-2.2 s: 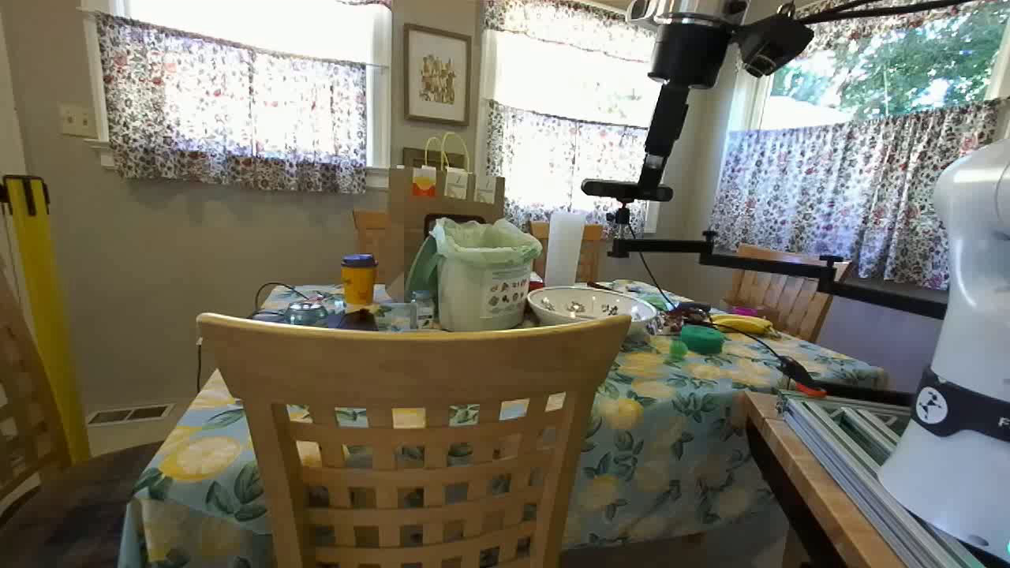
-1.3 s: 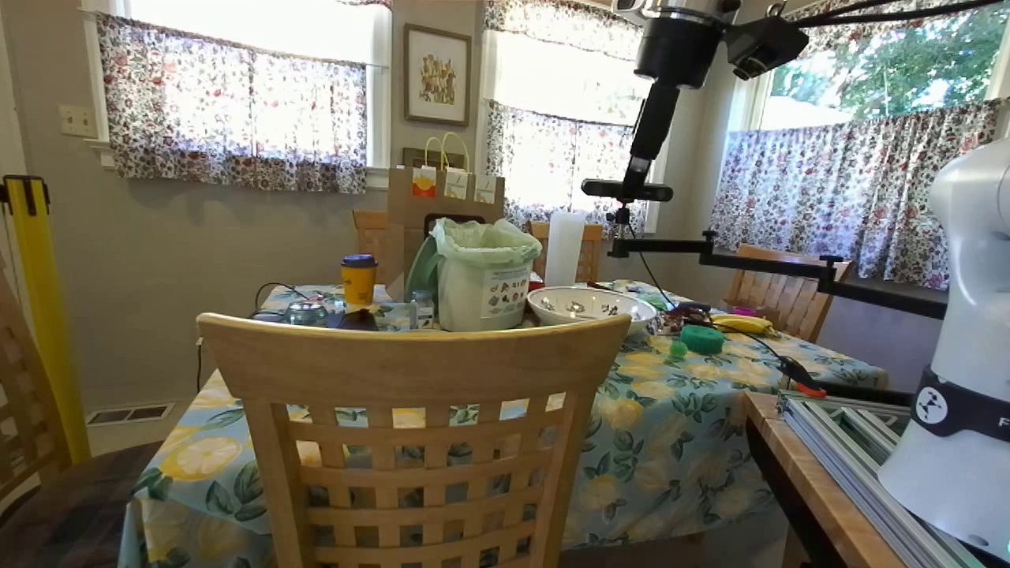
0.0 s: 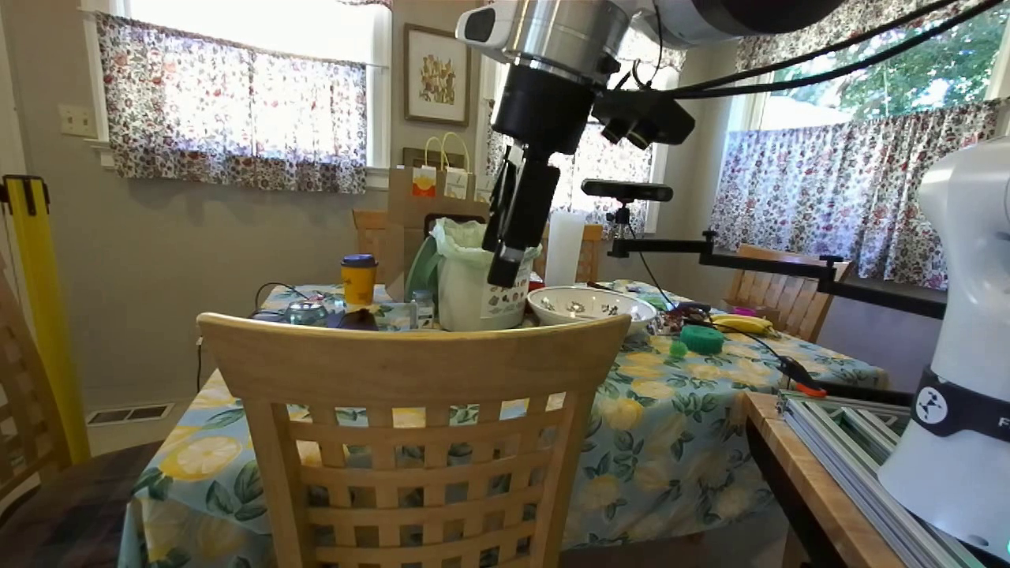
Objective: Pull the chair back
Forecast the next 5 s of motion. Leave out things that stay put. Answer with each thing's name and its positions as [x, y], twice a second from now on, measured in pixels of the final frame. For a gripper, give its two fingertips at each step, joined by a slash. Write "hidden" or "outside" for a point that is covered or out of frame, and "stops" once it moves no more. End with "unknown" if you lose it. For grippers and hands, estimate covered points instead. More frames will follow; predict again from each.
gripper: [490, 250]/[498, 283] [473, 269]/[480, 305] [472, 268]/[478, 304] [457, 280]/[461, 318] [428, 302]/[426, 343] [404, 318]/[396, 360] [394, 343]/[387, 376] [387, 344]/[383, 358] [386, 345]/[383, 359] [387, 346]/[386, 361] [395, 358]/[397, 375]

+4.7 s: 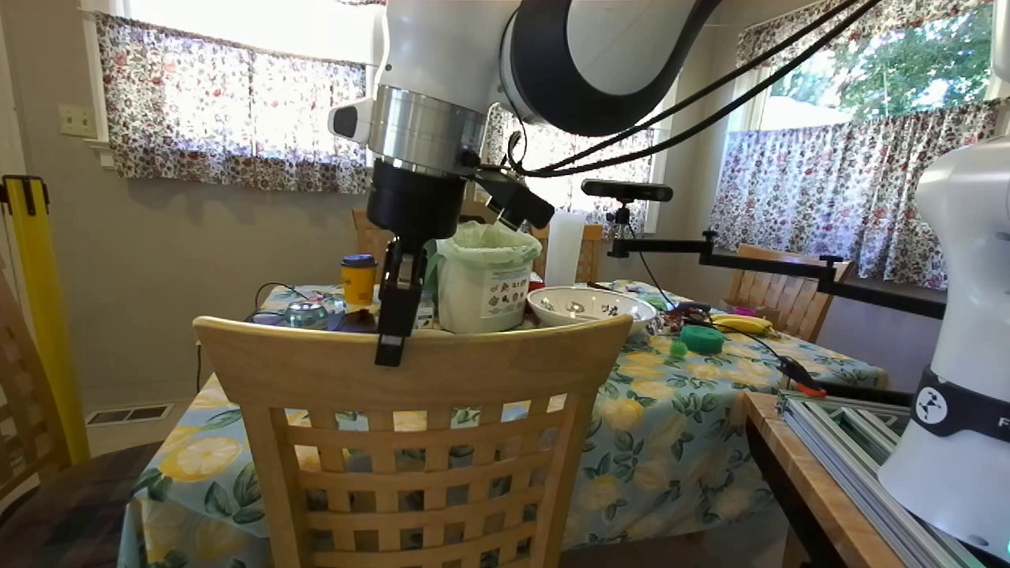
wooden lattice-back chair: [415, 439] [411, 446] [428, 453] [451, 465] [465, 474] [470, 479] [468, 478] [466, 477] [466, 476] [470, 479] [481, 485]
gripper: [388, 348]/[387, 363] [401, 365]/[406, 383] [432, 377]/[442, 396] [485, 395]/[501, 415] [519, 424]/[540, 448] [517, 422]/[539, 445] [511, 417]/[533, 437] [510, 415]/[531, 435] [511, 416]/[532, 437] [517, 420]/[539, 441] [531, 429]/[555, 451]

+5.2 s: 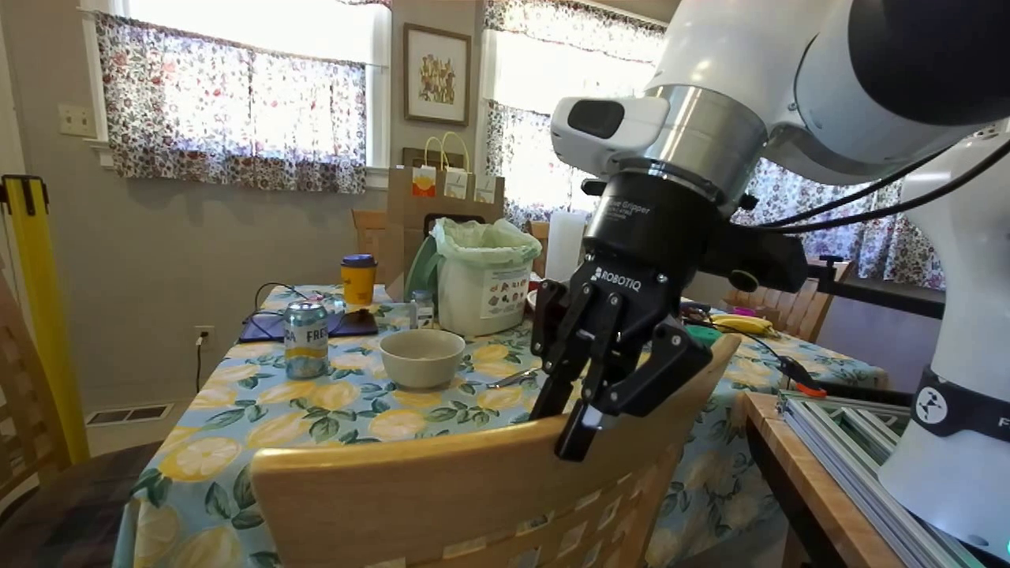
wooden lattice-back chair: [486, 488] [495, 493] [504, 498] [513, 503] [522, 507] [525, 511] [519, 509] [531, 515] [609, 526] [711, 526] [761, 517]
gripper: [540, 433]/[565, 456] [555, 442]/[582, 467] [565, 450]/[595, 475] [579, 457]/[611, 483] [585, 462]/[619, 490] [592, 469]/[627, 498] [585, 465]/[619, 494] [594, 474]/[629, 504] [621, 496]/[661, 531] [660, 527]/outside [701, 559]/outside

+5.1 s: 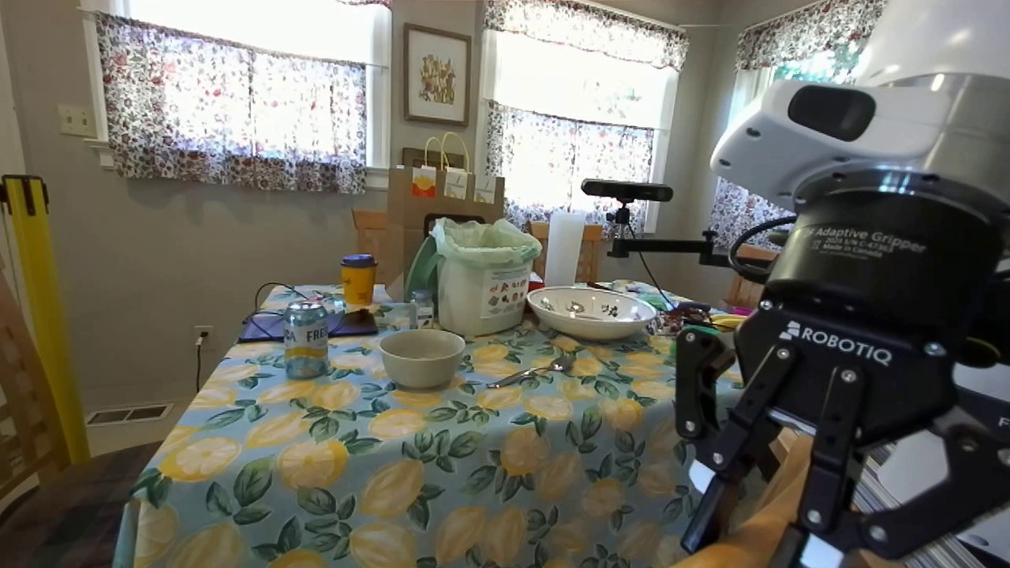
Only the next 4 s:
wooden lattice-back chair: [773, 514] [814, 511] [856, 514] [870, 512] [876, 504] stops
gripper: [702, 559]/outside outside outside outside outside [754, 543]/outside [634, 395]/[864, 518] [610, 335]/[764, 418] [613, 328]/[757, 404]

